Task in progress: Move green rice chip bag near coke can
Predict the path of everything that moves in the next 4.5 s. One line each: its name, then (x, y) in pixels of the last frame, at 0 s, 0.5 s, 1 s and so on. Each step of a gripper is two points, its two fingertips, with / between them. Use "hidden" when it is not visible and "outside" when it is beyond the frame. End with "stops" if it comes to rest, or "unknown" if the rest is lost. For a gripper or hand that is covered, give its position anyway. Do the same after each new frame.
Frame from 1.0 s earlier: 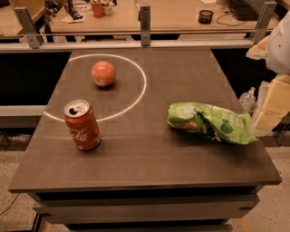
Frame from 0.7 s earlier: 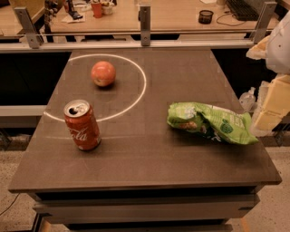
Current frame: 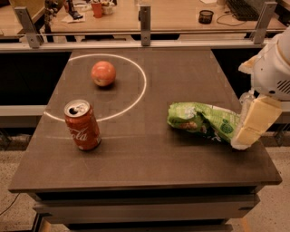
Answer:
green rice chip bag: (210, 123) (210, 123) (210, 123) (210, 122) (208, 121) (204, 119) (201, 108) (185, 101) (159, 97) (143, 97)
robot gripper: (237, 146)/(240, 68) (222, 156)/(229, 83) (211, 163)/(220, 94) (204, 151)/(210, 104) (201, 135)/(203, 110) (198, 131)/(202, 108) (196, 119)/(203, 98) (181, 113)/(189, 94) (158, 110)/(167, 90) (143, 111)/(152, 91)

